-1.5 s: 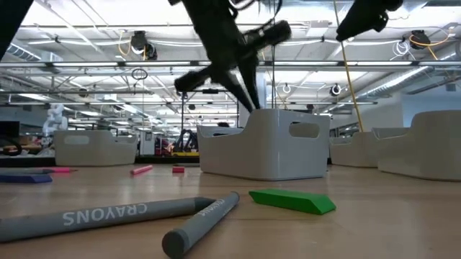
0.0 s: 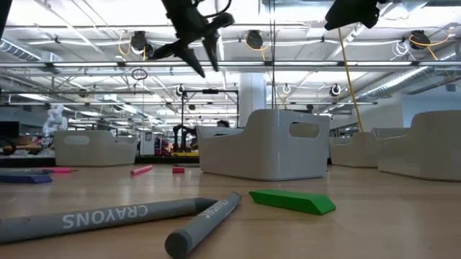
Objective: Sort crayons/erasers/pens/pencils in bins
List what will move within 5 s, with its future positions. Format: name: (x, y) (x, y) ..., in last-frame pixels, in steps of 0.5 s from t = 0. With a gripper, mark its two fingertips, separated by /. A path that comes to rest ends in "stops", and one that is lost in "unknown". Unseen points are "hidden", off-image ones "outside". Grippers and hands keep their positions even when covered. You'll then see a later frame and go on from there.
gray crayon: (187, 165) (187, 165) (187, 165) (187, 165) (187, 165) (195, 139) (208, 93) (243, 92) hidden hidden hidden
white plastic bin: (264, 145) (264, 145) (264, 145) (264, 145) (264, 145) (264, 145) (264, 145) (264, 145) (266, 145) (271, 145) (274, 145)
robot's left gripper: (205, 77)/(217, 72) (188, 112)/(196, 109) (183, 153)/(187, 153) (179, 170)/(182, 170) (177, 171)/(177, 172) (185, 146)/(186, 146) (209, 91)/(210, 90) (243, 77)/(245, 75) (258, 144)/(261, 143) (249, 152)/(258, 149) (241, 51)/(249, 40)
robot's right gripper: (326, 20)/(326, 28) (322, 17)/(323, 25) (303, 31)/(306, 37) (297, 37)/(301, 44) (297, 37)/(301, 44) (302, 26)/(305, 33) (316, 28)/(318, 34) (322, 28)/(321, 33) (352, 6)/(344, 19) (350, 25)/(343, 39) (332, 38)/(329, 48)

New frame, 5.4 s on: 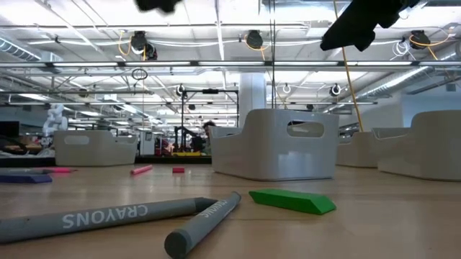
gray crayon: (102, 217) (102, 217) (102, 217) (94, 204) (67, 195) (56, 193) (84, 169) (177, 107) (264, 68) (280, 86) (296, 105)
robot's left gripper: (178, 8)/outside (187, 125)/(190, 99) (161, 208)/(170, 209) (142, 194)/(149, 197) (97, 190)/(108, 193) (64, 187)/(72, 191) (98, 181)/(100, 183) (182, 99)/(184, 97) (274, 54)/(276, 51) (299, 65)/(301, 62) (301, 95)/(304, 92)
robot's right gripper: (326, 39)/(323, 47) (322, 35)/(320, 44) (323, 33)/(321, 43) (329, 27)/(327, 38) (329, 27)/(327, 39) (329, 27)/(327, 39) (326, 29)/(323, 38) (329, 28)/(325, 35) (329, 28)/(325, 34) (325, 21)/(321, 29) (318, 19)/(317, 26)

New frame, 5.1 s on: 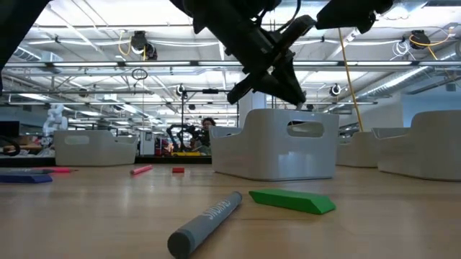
robot's left gripper: (301, 99)/(304, 96) (272, 119)/(276, 117) (261, 138)/(265, 137) (261, 101)/(278, 90) outside (188, 17)/outside (224, 168)/(291, 133) (182, 205)/(241, 189) (326, 26)/outside outside (274, 66)/(299, 56)
robot's right gripper: (318, 19)/(317, 26) (321, 33)/(321, 41) (315, 18)/(314, 27) (327, 31)/(323, 44) (328, 29)/(322, 42) (328, 28)/(321, 40) (324, 30)/(321, 43) (324, 30)/(321, 43) (325, 32)/(320, 42) (325, 32)/(323, 42) (334, 32)/(329, 41)

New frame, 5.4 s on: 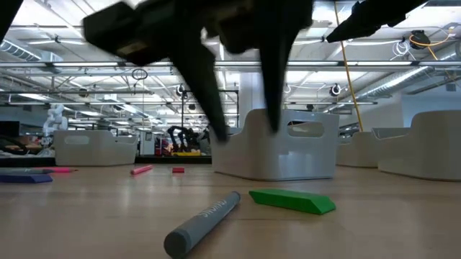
gray crayon: (203, 223) (221, 228) (157, 217) (127, 206) (178, 133) (256, 48) hidden hidden hidden hidden hidden
robot's left gripper: (232, 123)/(277, 113) (248, 187)/(290, 179) (169, 196)/(199, 198) (171, 200)/(174, 200) (205, 118)/(208, 118) (265, 40)/(267, 39) (278, 97)/(280, 96) (273, 142)/(275, 142) (263, 133)/(276, 130) (173, 64)/(183, 63) (53, 107)/(56, 109)
robot's right gripper: (335, 34)/(328, 40) (335, 34)/(328, 40) (335, 34)/(328, 40) (335, 30)/(328, 36) (409, 7)/(379, 25) (411, 9)/(381, 26) (410, 8)/(381, 28) (415, 4)/(385, 27) outside/(386, 21) outside/(369, 2) outside/(366, 4)

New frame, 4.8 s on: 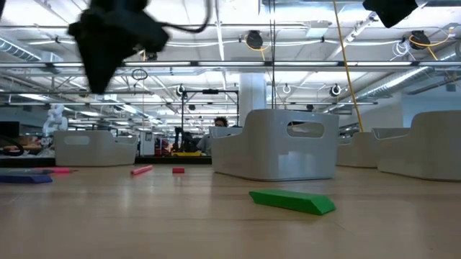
gray crayon: (19, 172) (19, 172) (19, 172) (19, 172) (60, 156) (170, 73) (255, 59) hidden hidden hidden hidden
robot's left gripper: (97, 89)/(103, 90) outside outside (6, 179)/(2, 182) (35, 170)/(34, 170) (176, 77)/(178, 76) (246, 57)/(248, 55) (277, 125)/(279, 124) (267, 146)/(273, 144) (241, 89)/(253, 80) (109, 78)/(106, 71)
robot's right gripper: outside/(368, 4) outside/(358, 12) outside/(345, 23) (347, 6)/(339, 29) (349, 8)/(337, 27) (339, 33)/(331, 45) (335, 45)/(329, 55) (365, 57)/(357, 69) stops

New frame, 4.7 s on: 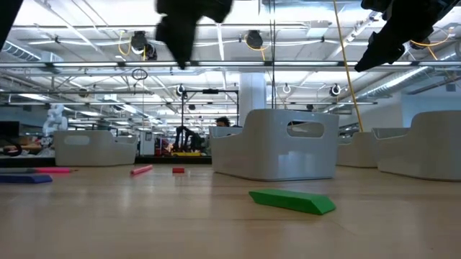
gray crayon: (10, 170) (10, 170) (10, 170) (10, 170) (10, 170) (40, 172) (70, 174) (84, 176) (85, 176) (85, 176) (90, 173)
pink pen: (48, 170) (48, 170) (48, 170) (48, 170) (48, 170) (86, 169) (124, 168) (141, 168) stops
robot's left gripper: (188, 68)/(194, 60) (60, 109)/(52, 108) outside (19, 161)/(2, 166) outside outside (63, 170)/(59, 171) (128, 170)/(125, 171) (118, 153)/(112, 152) (87, 185)/(81, 187) (90, 186)/(88, 187)
robot's right gripper: (365, 57)/(357, 69) (364, 55)/(357, 69) (363, 56)/(357, 70) (366, 60)/(361, 75) (368, 58)/(364, 75) (368, 58)/(364, 75) (369, 58)/(364, 75) (377, 55)/(370, 74) stops

